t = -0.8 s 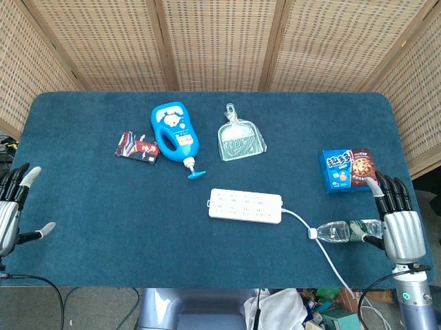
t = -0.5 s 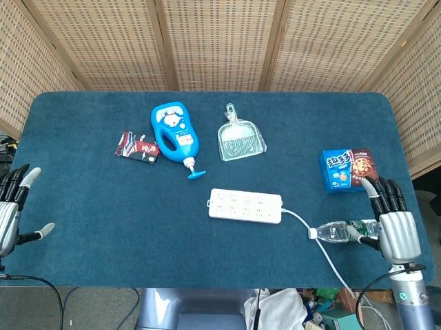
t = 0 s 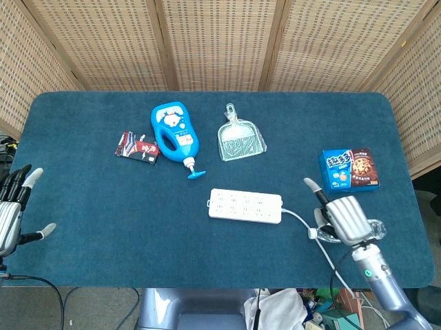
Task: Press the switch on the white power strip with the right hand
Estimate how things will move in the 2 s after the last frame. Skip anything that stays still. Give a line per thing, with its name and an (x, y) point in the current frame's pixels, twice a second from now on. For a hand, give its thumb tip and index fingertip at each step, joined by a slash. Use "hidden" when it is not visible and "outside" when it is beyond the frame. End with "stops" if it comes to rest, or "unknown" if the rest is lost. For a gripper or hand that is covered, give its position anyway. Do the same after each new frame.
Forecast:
right robot hand: (316, 210)/(306, 179) (288, 219)/(275, 202) (281, 220)/(269, 206) stops

